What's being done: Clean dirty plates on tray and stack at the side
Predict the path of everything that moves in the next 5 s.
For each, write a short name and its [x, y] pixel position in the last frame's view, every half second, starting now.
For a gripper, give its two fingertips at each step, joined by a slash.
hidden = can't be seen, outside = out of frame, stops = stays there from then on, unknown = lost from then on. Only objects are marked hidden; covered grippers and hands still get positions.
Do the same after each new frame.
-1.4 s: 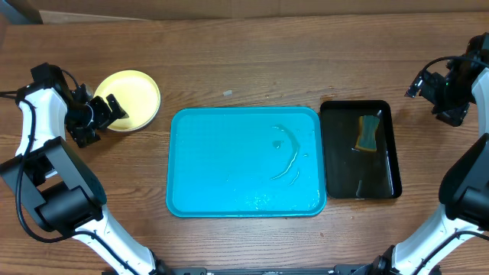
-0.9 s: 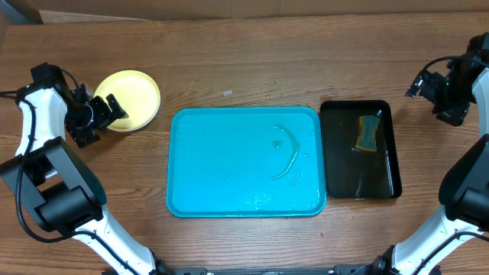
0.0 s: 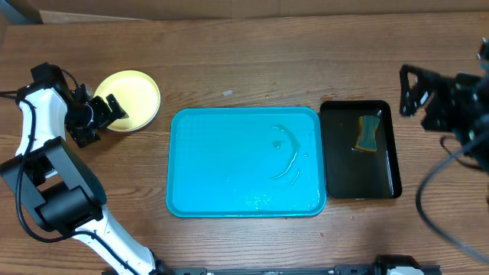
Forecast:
robot's left gripper: [101, 137]/[127, 115] [101, 137]/[127, 115] [101, 137]/[127, 115] [101, 137]/[127, 115] [101, 137]/[127, 115] [101, 137]/[127, 115] [101, 137]/[127, 115] [101, 137]/[127, 115] [103, 134]/[129, 113] [104, 83]/[145, 71] [83, 104]/[135, 95]
robot's right gripper: [402, 73]/[454, 80] [440, 128]/outside [459, 129]/outside [409, 148]/[462, 144] [375, 146]/[417, 146] [367, 152]/[406, 155] stops

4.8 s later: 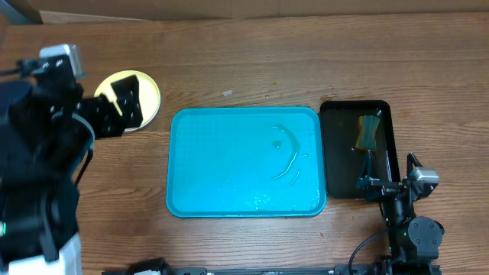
robot's left gripper: [84, 89]/[134, 80] [110, 159]/[157, 152] [118, 150]/[162, 147] [116, 147]/[161, 150] [131, 152]/[171, 153] [132, 162]/[172, 160] stops

